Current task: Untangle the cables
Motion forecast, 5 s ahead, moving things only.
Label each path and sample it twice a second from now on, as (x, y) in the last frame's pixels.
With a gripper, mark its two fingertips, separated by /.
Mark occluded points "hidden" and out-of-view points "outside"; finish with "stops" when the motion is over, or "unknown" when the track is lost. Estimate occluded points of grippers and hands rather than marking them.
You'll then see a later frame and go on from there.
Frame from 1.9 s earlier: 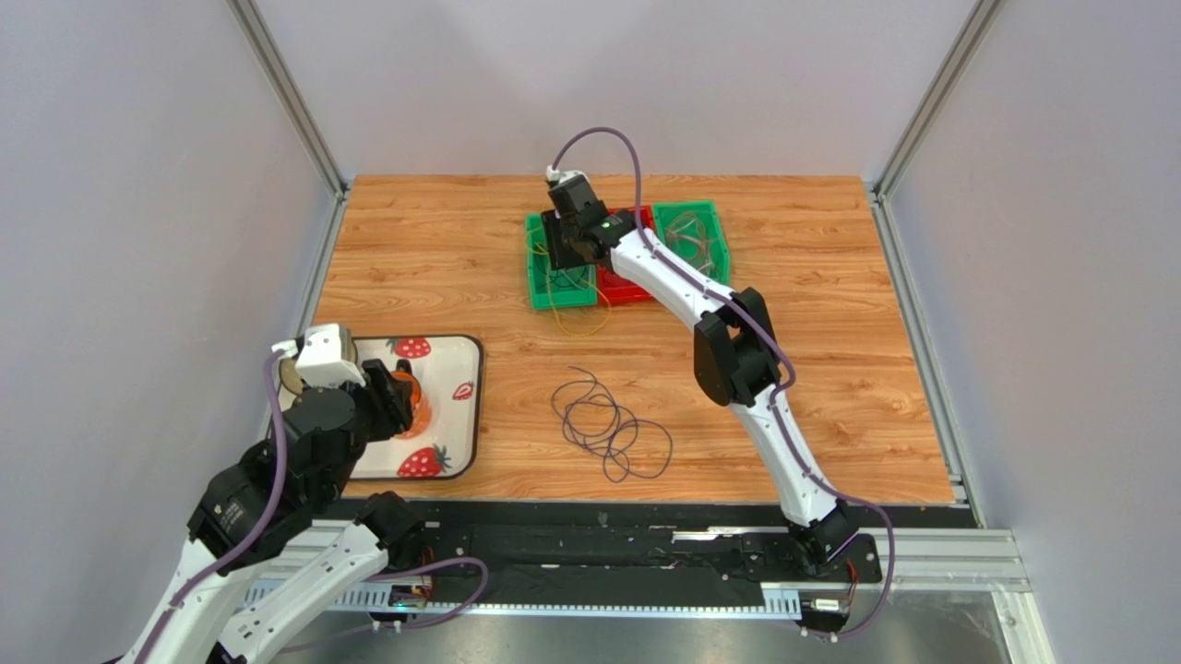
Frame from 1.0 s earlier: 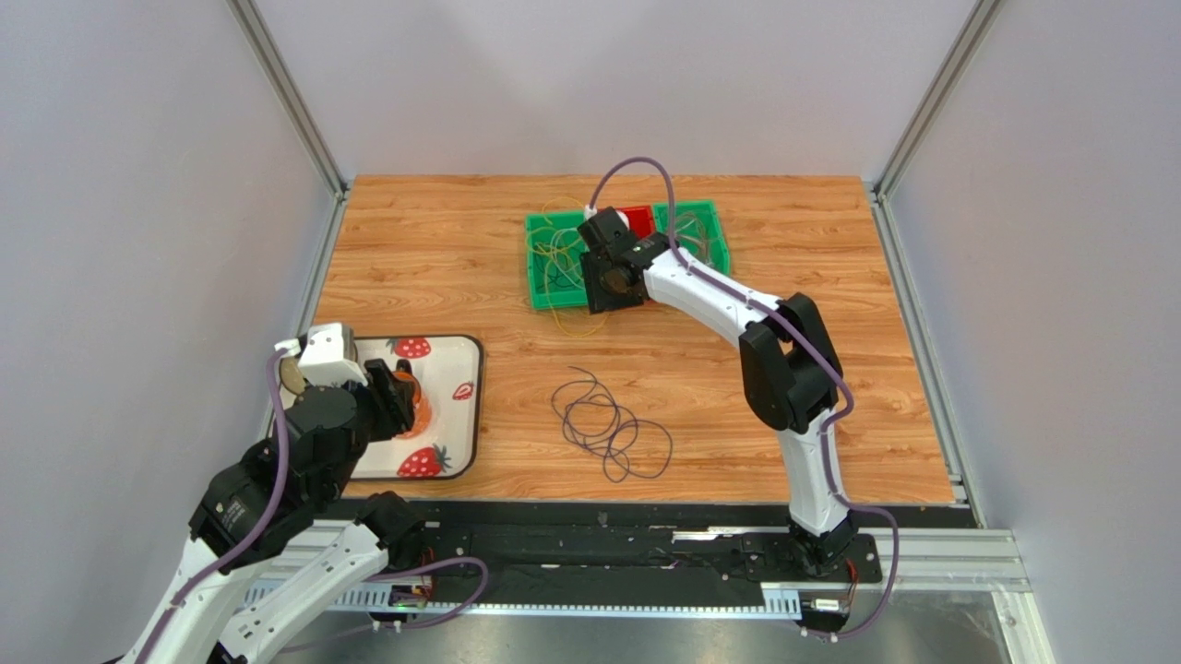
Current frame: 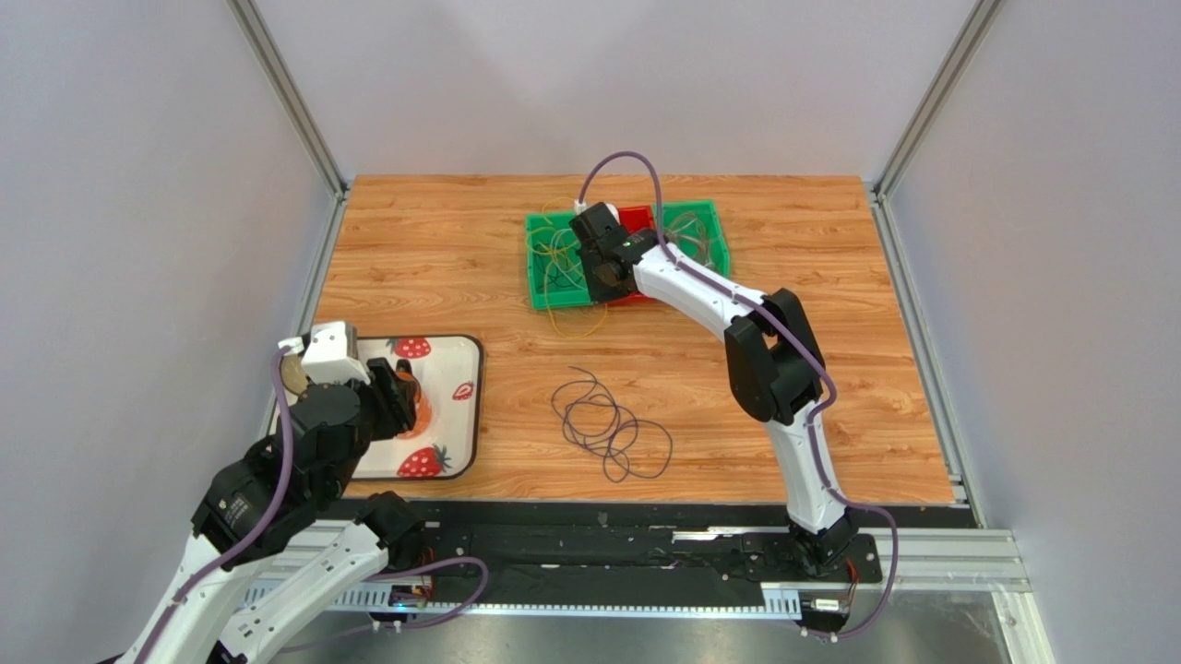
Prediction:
robot's right gripper: (603, 298)/(606, 297) (590, 267)/(590, 267) (577, 229)/(577, 229) (570, 237)/(570, 237) (578, 269)/(578, 269) (561, 241)/(580, 236) (556, 222)/(579, 215) (552, 220)/(584, 204) (563, 205)/(578, 204) (548, 205)/(558, 205) (556, 227)/(561, 227)

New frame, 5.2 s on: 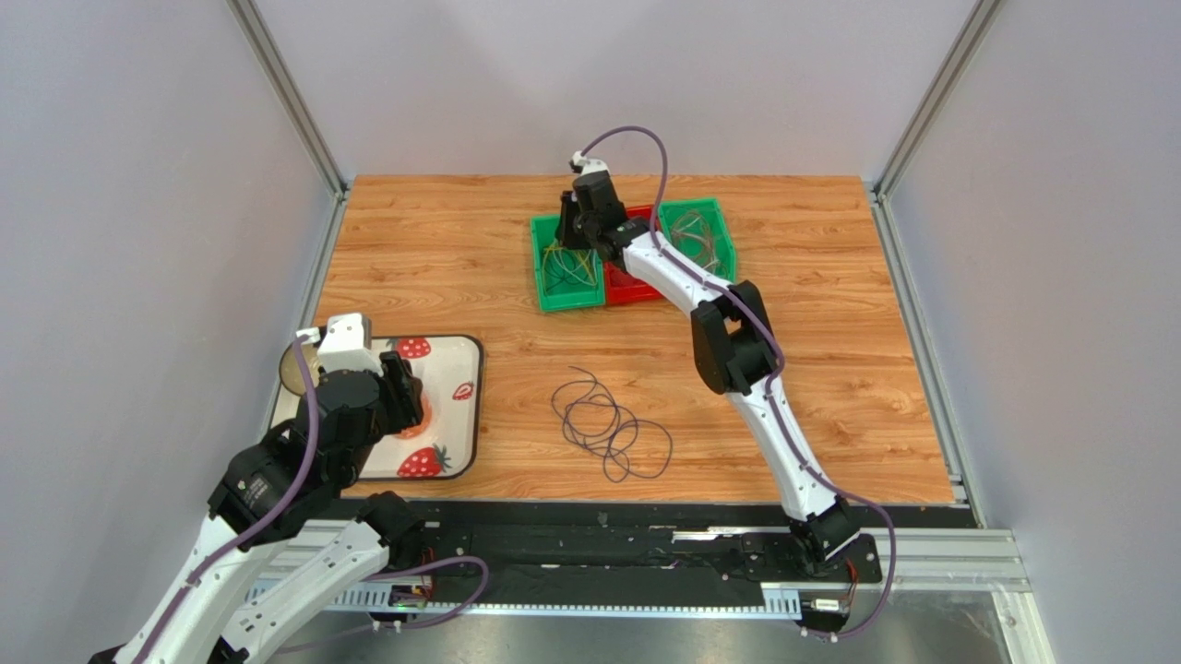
green bin: (568, 264) (568, 264) (567, 275) (565, 293) stops
yellow cable: (570, 262) (570, 263) (569, 273) (567, 288) stops
robot's right gripper: (559, 235)/(564, 235) (563, 250)/(565, 250) (562, 275)/(563, 275) (552, 279)/(561, 278) (550, 238)/(567, 236) (567, 255)/(584, 253) (566, 261)/(580, 260) (574, 266)/(574, 266) (571, 243)/(571, 243) (576, 254)/(576, 254) (569, 227)/(569, 227)

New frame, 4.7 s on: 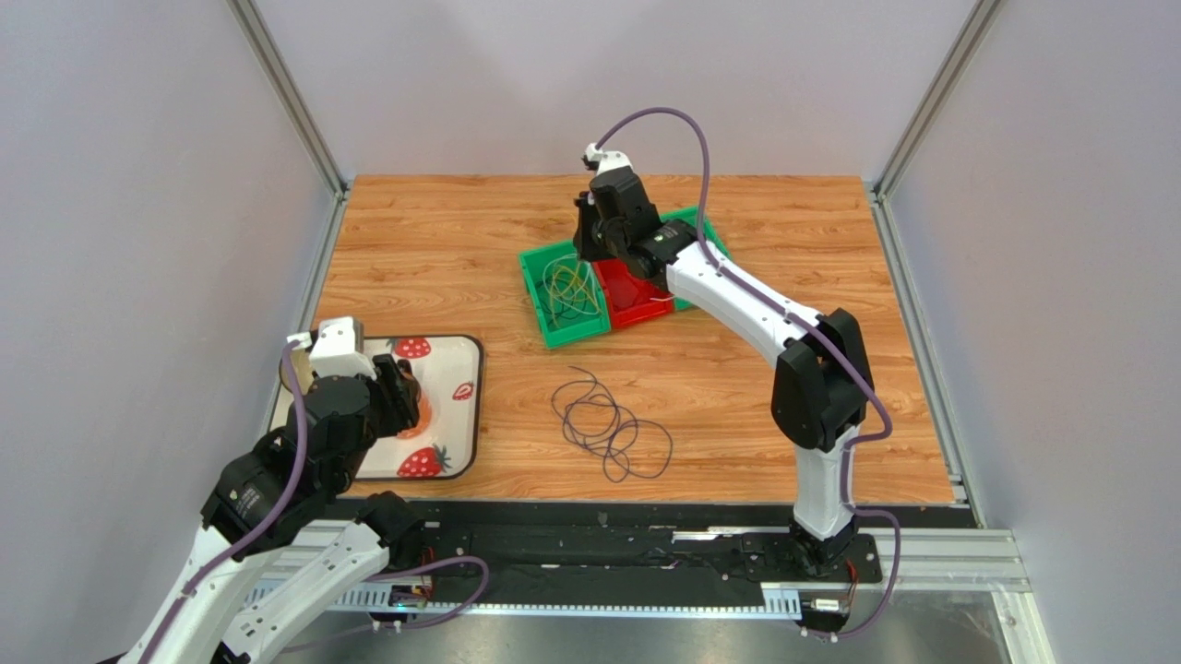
green bin: (565, 295) (565, 295) (565, 295) (565, 295) (565, 295) (565, 295) (566, 294) (561, 292) (552, 286) (538, 281) (537, 280)
red bin: (629, 275) (629, 275) (629, 275) (629, 275) (629, 275) (629, 275) (629, 275) (622, 277) (617, 277) (604, 278) (603, 278)
green bin: (690, 256) (690, 256) (690, 256) (690, 256) (690, 256) (690, 256) (690, 256) (687, 263) (681, 269) (672, 276) (672, 277)
yellow cable: (568, 286) (566, 284) (565, 285) (565, 290) (565, 290) (565, 290) (566, 288) (561, 286) (554, 281) (540, 275) (539, 275)
pale pink cable: (687, 258) (687, 258) (687, 258) (687, 258) (687, 258) (687, 258) (687, 258) (683, 265) (678, 271) (669, 278) (668, 278)
robot's left gripper: (384, 386)/(414, 381) (384, 386)/(414, 381) (384, 386)/(414, 381) (384, 386)/(414, 381) (421, 378)/(445, 376) (545, 348)/(545, 348) (571, 344)/(571, 344) (547, 322)/(547, 322) (536, 298)/(536, 298) (521, 278)/(521, 278) (517, 269)/(528, 269)
robot's right gripper: (576, 242)/(576, 242) (565, 233)/(565, 233) (575, 260)/(575, 260) (572, 270)/(575, 269) (574, 259)/(596, 254) (639, 285)/(658, 286) (643, 291)/(662, 293) (640, 294)/(658, 295) (636, 296)/(655, 297) (635, 297)/(653, 298) (639, 330)/(659, 330)

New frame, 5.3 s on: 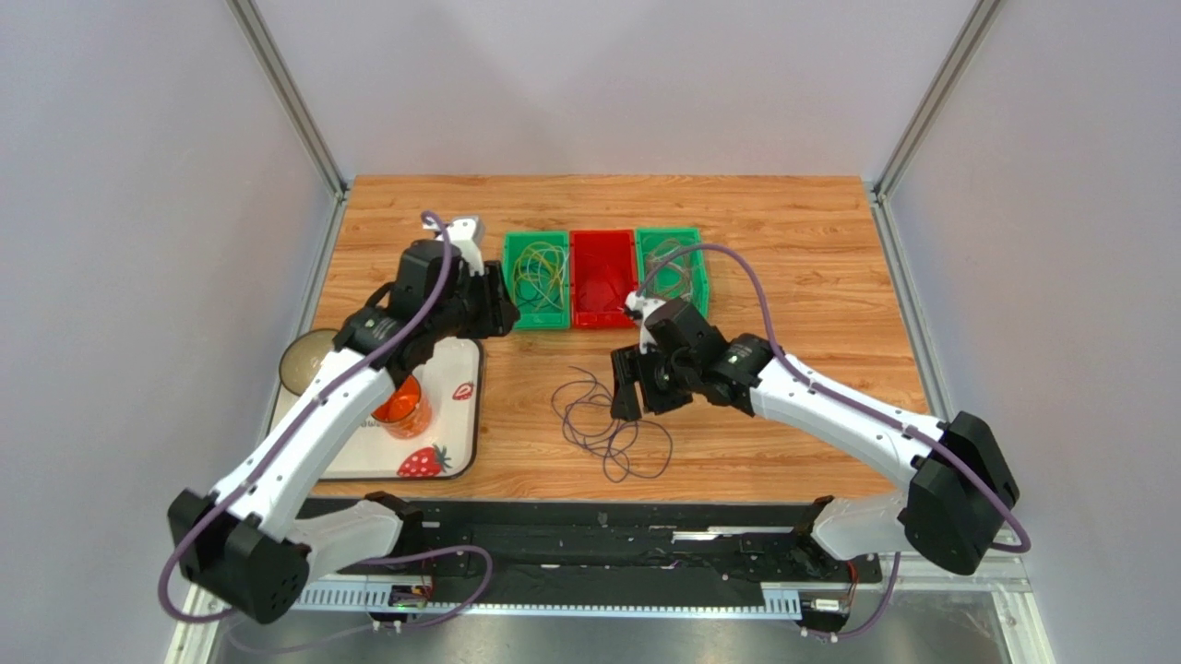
dark blue cable: (609, 426) (609, 426) (609, 426) (605, 418) (580, 380) (569, 324) (584, 257) (584, 243) (574, 240) stops
dark brown cable: (602, 421) (602, 421) (602, 421) (600, 418) (575, 398) (564, 367) (584, 315) (585, 321) (571, 314) (580, 327) (585, 320)
robot's left gripper: (492, 314)/(516, 314) (444, 366)/(471, 367) (442, 367)/(469, 367) (442, 367)/(468, 367) (483, 360)/(504, 360) (524, 359)/(542, 358) (561, 376)/(577, 374) (577, 361)/(599, 366) (577, 372)/(599, 384) (569, 351)/(596, 364) (611, 352)/(613, 352)
robot's right gripper: (613, 414)/(643, 404) (602, 451)/(628, 437) (605, 461)/(619, 452) (611, 420)/(611, 420) (580, 320)/(580, 320) (579, 236)/(579, 236) (589, 169)/(589, 169) (596, 150)/(596, 150) (585, 152)/(585, 152) stops

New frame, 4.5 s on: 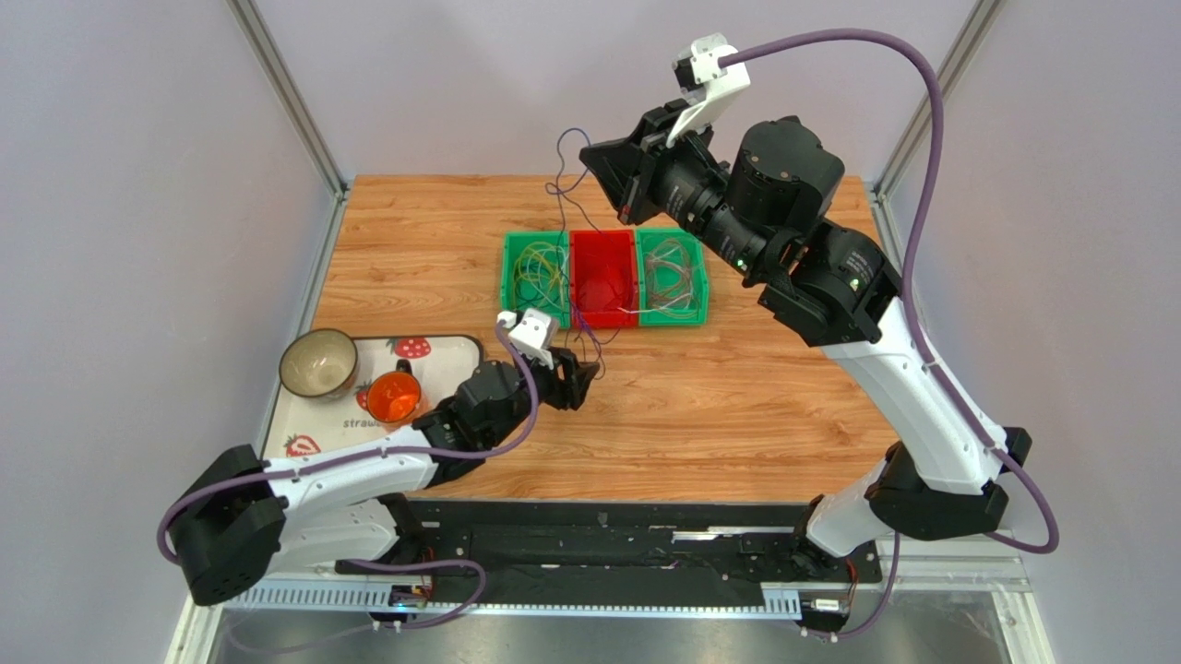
dark blue cable: (576, 243) (574, 240) (592, 200) (700, 142) (692, 150) (663, 160) (635, 170) (607, 197) (600, 232) (600, 262) (602, 278)
dark brown cable: (581, 328) (585, 319) (574, 346) (559, 377) (554, 363) (511, 353) (451, 359) (428, 365) stops
robot's left gripper: (570, 350)/(597, 363) (612, 351)/(612, 351) (579, 356)/(579, 356) (567, 375)/(567, 375) (574, 367)/(574, 367) (512, 362)/(512, 362) (450, 378)/(450, 378) (442, 377)/(442, 377) stops
robot's right gripper: (585, 151)/(585, 151) (583, 155)/(583, 155) (624, 120)/(624, 120) (704, 66)/(704, 66) (701, 89)/(701, 89) (665, 97)/(665, 97) (632, 110)/(632, 110) (612, 135)/(612, 135) (598, 161)/(598, 161) (596, 196)/(596, 196) (603, 256)/(603, 256)

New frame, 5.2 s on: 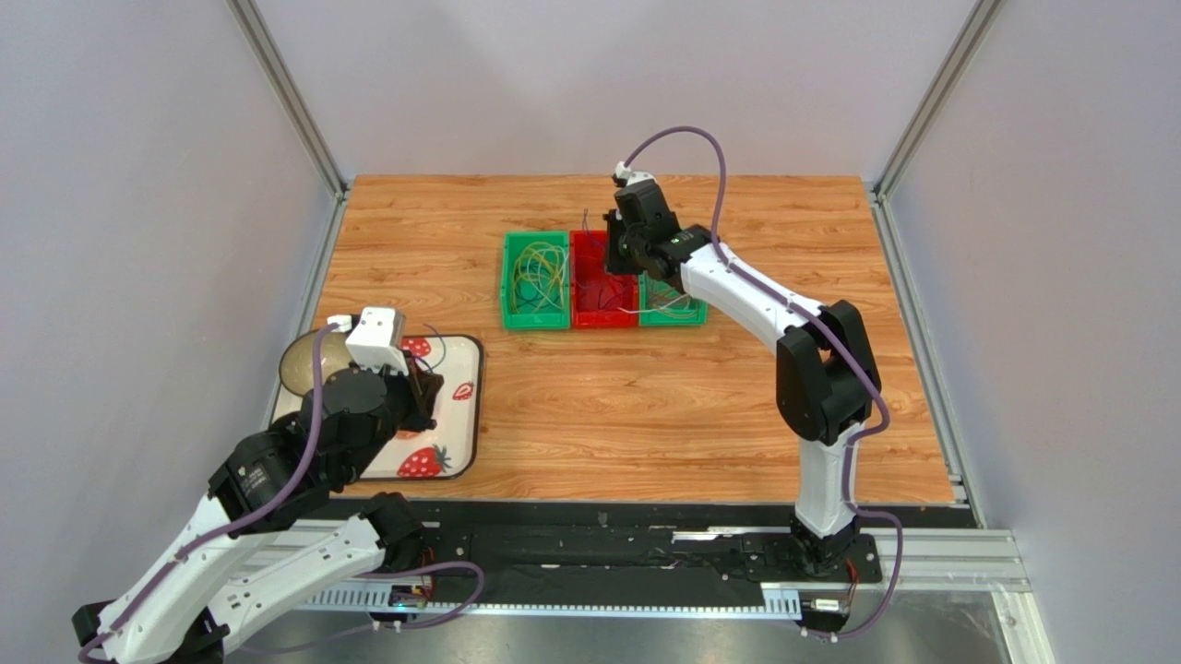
robot's right gripper: (607, 262)/(607, 262) (614, 289)/(614, 289) (614, 294)/(621, 293) (606, 273)/(615, 272) (585, 242)/(586, 242) (606, 291)/(606, 291) (605, 272)/(605, 272) (573, 231)/(575, 231) (565, 255)/(566, 255) (572, 254)/(574, 254) (589, 269)/(590, 269)

